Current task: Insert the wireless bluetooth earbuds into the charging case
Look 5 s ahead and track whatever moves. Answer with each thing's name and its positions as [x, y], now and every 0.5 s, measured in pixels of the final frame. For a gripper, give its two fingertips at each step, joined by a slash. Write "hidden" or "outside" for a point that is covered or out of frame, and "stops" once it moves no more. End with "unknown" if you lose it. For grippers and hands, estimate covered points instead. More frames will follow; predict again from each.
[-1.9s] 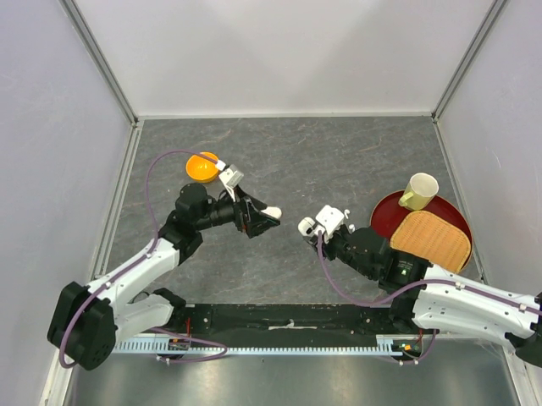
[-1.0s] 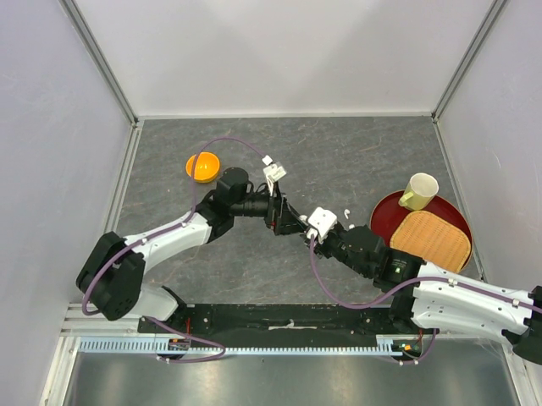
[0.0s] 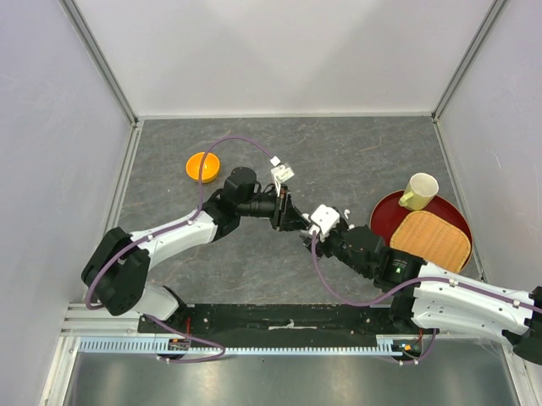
white charging case: [307, 222] [275, 219] [265, 223] [265, 226] [264, 227] [266, 227] stops
robot's left gripper: [308, 223]/[310, 226] [268, 213]/[272, 218] [268, 222]/[271, 228] [266, 223]/[270, 230] [267, 223]/[270, 231] [268, 225]/[271, 232] [268, 225]/[271, 232] [267, 223]/[271, 230] [269, 220]/[272, 227] stops
robot's right gripper: [300, 235]/[315, 218] [309, 220]/[336, 209] [285, 208]/[303, 210] [270, 224]/[278, 235] [267, 222]/[272, 237] [266, 221]/[269, 234] [266, 221]/[267, 235] [265, 223]/[266, 233] stops

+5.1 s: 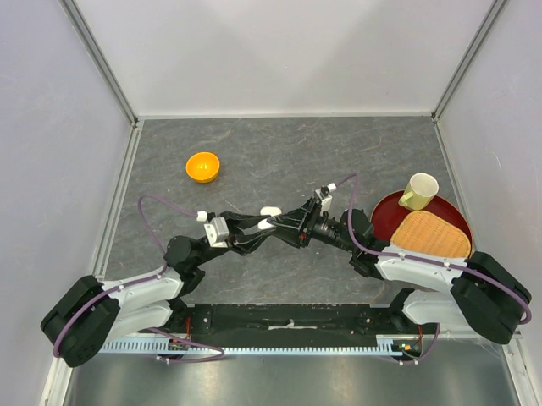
robot's left gripper: [272, 217]/[277, 229] [273, 217]/[279, 229] [274, 218]/[277, 226] [273, 221]/[276, 228] [268, 213]/[272, 220] [271, 212]/[275, 218] [275, 215]/[278, 222] [280, 226]/[282, 234] [278, 222]/[280, 229] [273, 216]/[276, 223] [272, 216]/[275, 223]
robot's right gripper: [268, 221]/[269, 229] [270, 219]/[270, 227] [270, 218]/[270, 227] [271, 218]/[272, 230] [281, 203]/[295, 208] [280, 217]/[298, 219] [279, 218]/[296, 219] [278, 214]/[295, 216] [282, 210]/[298, 211] [325, 205]/[343, 209] [342, 223]/[362, 223]

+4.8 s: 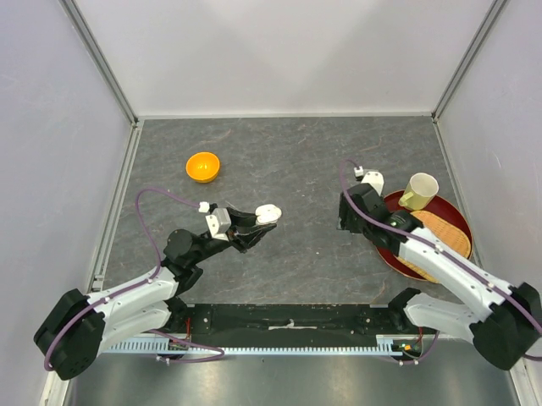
robot's right gripper: [341, 218]/[361, 219] [345, 224]/[363, 224] [344, 223]/[358, 223] [347, 224]/[359, 224] [348, 225]/[357, 226] [348, 225]/[354, 225] [346, 225]/[354, 225] [348, 225]/[354, 225] [349, 225]/[353, 225] [352, 213]/[356, 213] [341, 200]/[345, 200]

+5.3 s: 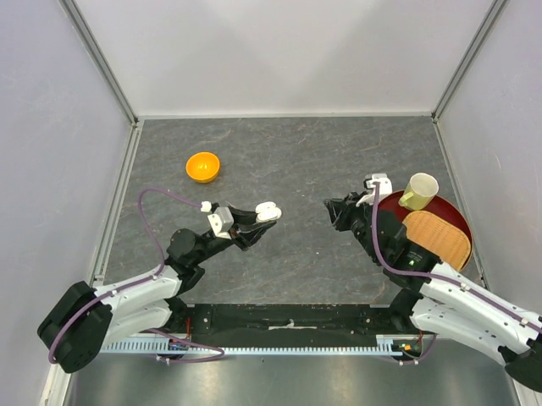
white charging case: [267, 211] [268, 217] [268, 222] [268, 222] [268, 223] [267, 223] [267, 222] [255, 212] [249, 208] stops
white earbud: hidden hidden [279, 218] [275, 217] [272, 218] [272, 220] [273, 221] hidden [319, 264] stops
robot's left gripper: [272, 213]/[276, 220] [274, 221]/[277, 228] [275, 223]/[278, 231] [275, 223]/[278, 231] [275, 224]/[278, 231] [275, 225]/[278, 233] [274, 223]/[277, 230] [262, 211]/[267, 217] [254, 209]/[259, 215] stops
robot's right gripper: [327, 199]/[330, 199] [293, 210]/[296, 209] [277, 217]/[281, 214] [275, 215]/[278, 212] [271, 217]/[275, 214] [273, 219]/[276, 216] [273, 220]/[277, 218] [308, 203]/[312, 202] [318, 255]/[322, 255] [315, 259]/[319, 258] [314, 259]/[317, 258]

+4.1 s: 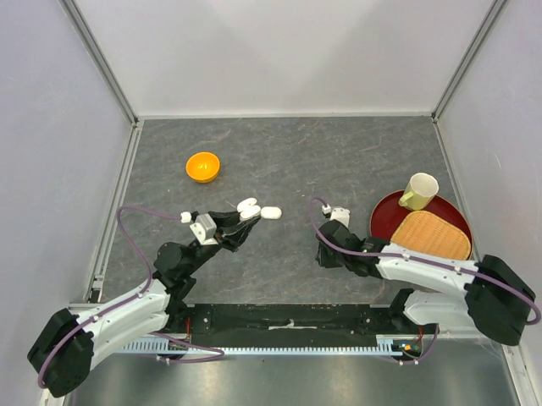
white charging case: [249, 208] [249, 208] [250, 208] [250, 208] [251, 208] [251, 209] [251, 209] [251, 209] [256, 210] [262, 219] [264, 224]
white earbud: [319, 264] [319, 264] [319, 264] [319, 264] [319, 264] [319, 264] [319, 264] hidden [288, 222] [285, 215] [277, 216]
robot's left gripper: [255, 209]/[259, 215] [256, 210]/[261, 216] [256, 210]/[260, 215] [256, 210]/[261, 216] [256, 210]/[261, 216] [256, 210]/[261, 216] [256, 211]/[261, 216] [256, 211]/[261, 216] [261, 211]/[265, 217] [268, 218]/[272, 226] [272, 225]/[274, 232]
robot's right gripper: [318, 257]/[322, 257] [314, 258]/[318, 258] [313, 259]/[317, 258] [312, 259]/[320, 256] [312, 260]/[320, 257] [313, 261]/[319, 258] [315, 260]/[316, 259] [311, 241]/[312, 241] [293, 219]/[294, 218] [283, 213]/[285, 213] [277, 215]/[279, 214]

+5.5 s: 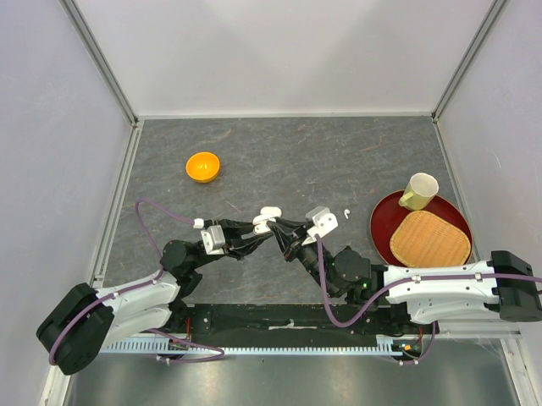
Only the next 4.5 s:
robot's right gripper: [270, 219]/[272, 218] [268, 221]/[270, 220] [270, 219]/[272, 218] [269, 222]/[270, 221] [270, 222]/[271, 221] [270, 222]/[271, 221] [270, 223]/[271, 222] [268, 226]/[272, 222] [264, 228]/[291, 211] [320, 184]/[349, 187]

